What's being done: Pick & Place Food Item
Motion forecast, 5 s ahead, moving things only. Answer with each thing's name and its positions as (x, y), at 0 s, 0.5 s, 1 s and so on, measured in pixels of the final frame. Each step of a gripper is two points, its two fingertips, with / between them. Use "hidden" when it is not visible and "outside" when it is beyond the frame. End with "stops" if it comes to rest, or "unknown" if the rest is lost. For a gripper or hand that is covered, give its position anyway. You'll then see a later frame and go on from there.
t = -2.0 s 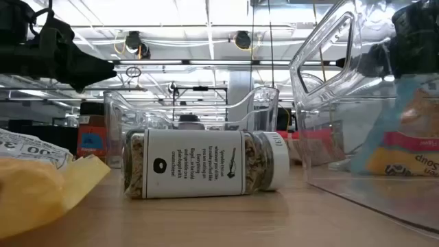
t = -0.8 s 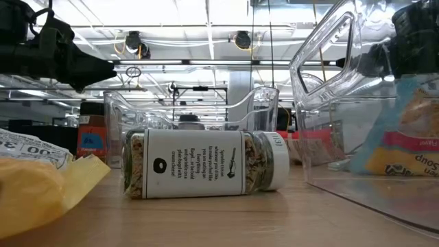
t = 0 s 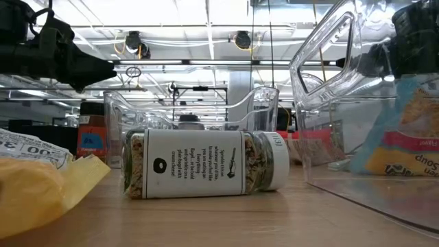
robot's left gripper: (118, 75)/(114, 68) (117, 75)/(114, 67) (118, 75)/(114, 67) (118, 75)/(114, 68) (118, 75)/(114, 68) (118, 75)/(114, 68) (118, 75)/(114, 67) (118, 75)/(114, 67) (110, 29)/(104, 11) (82, 16)/outside (108, 17)/outside
robot's right gripper: (337, 70)/(336, 70) (337, 70)/(336, 71) (337, 70)/(336, 70) (337, 70)/(336, 70) (336, 54)/(335, 57) outside outside/(271, 1) (270, 8)/(271, 10) (272, 42)/(273, 45) (267, 53)/(267, 55) (267, 51)/(267, 54)

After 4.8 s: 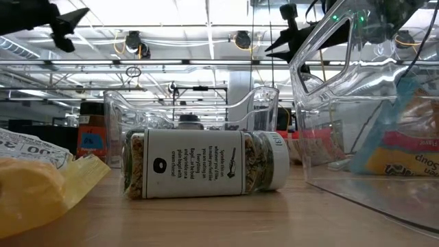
robot's left gripper: (94, 7)/outside (118, 8)/outside (155, 20)/(154, 2) (182, 38)/(185, 22) (196, 49)/(205, 33) (192, 84)/(205, 76) (188, 91)/(202, 86) (185, 103)/(201, 100) (188, 117)/(204, 115) (187, 118)/(203, 117) (186, 132)/(203, 129)
robot's right gripper: (267, 51)/(267, 53) (269, 53)/(269, 55) (258, 8)/(257, 24) outside/(255, 15) outside/(255, 24) (257, 7)/(254, 35) (256, 16)/(254, 43) (255, 20)/(255, 47) (255, 26)/(255, 52) (255, 27)/(255, 53) (255, 31)/(256, 57)

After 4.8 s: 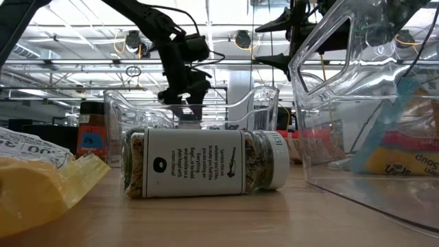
glass spice jar with pale label: (190, 137) (190, 133) (190, 129) (192, 94) (204, 47) (224, 32) (230, 25) (234, 22) (237, 19) (252, 3) (253, 4)
robot's left gripper: (185, 122)/(201, 121) (186, 135)/(202, 133) (187, 134)/(198, 133) (191, 87)/(198, 86) (206, 49)/(207, 40) (226, 36)/(228, 24) (234, 27)/(236, 13) (238, 22)/(240, 7) (232, 28)/(239, 8) (216, 12)/outside (249, 8)/outside
robot's right gripper: (255, 31)/(256, 57) (255, 32)/(256, 58) (255, 36)/(257, 61) (255, 24)/(255, 51) outside/(259, 21) (238, 15)/(243, 33) (230, 37)/(238, 52) (228, 33)/(235, 46) (228, 21)/(235, 38) outside/(248, 17) outside/(250, 16)

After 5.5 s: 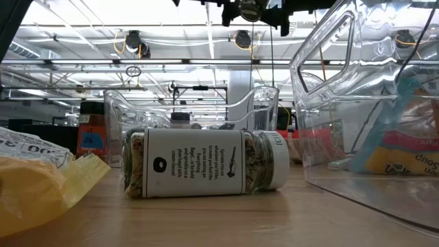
glass spice jar with pale label: (252, 3) (252, 2) (253, 2) (254, 1) (254, 1) (254, 1) (254, 1) (251, 1) (241, 4) (239, 12) (242, 16)
robot's left gripper: (261, 2)/outside outside outside outside outside outside (265, 3)/outside outside (249, 8)/outside (250, 21)/(252, 2) (252, 29)/(255, 10)
robot's right gripper: outside/(249, 13) outside/(248, 12) outside/(247, 11) outside/(248, 8) outside/(249, 9) outside/(248, 10) outside/(248, 8) outside/(249, 11) outside/(264, 5) outside/(259, 11) outside/(241, 16)

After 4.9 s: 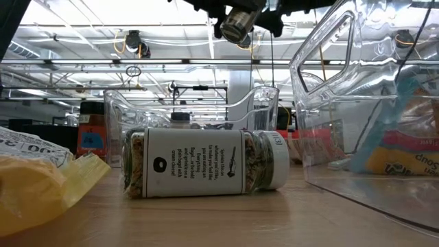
glass spice jar with pale label: (242, 16) (242, 19) (242, 19) (242, 19) (241, 19) (250, 17) (272, 15) (294, 12) (316, 12) (332, 6) (342, 1)
robot's left gripper: (253, 27)/(255, 8) (249, 33)/(252, 15) (250, 33)/(253, 15) (250, 33)/(253, 15) (249, 32)/(252, 14) (251, 31)/(256, 8) outside outside outside outside outside
robot's right gripper: outside/(243, 18) outside/(243, 15) outside/(244, 22) (243, 1)/(244, 23) outside/(243, 20) outside/(245, 16) outside/(275, 6) outside/(290, 3) outside/(291, 3) outside outside

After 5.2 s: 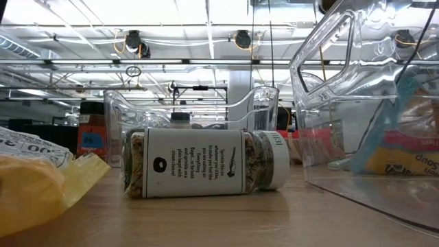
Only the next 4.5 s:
glass spice jar with pale label: (345, 0) (396, 13) (428, 27) (436, 31) hidden hidden hidden hidden hidden hidden

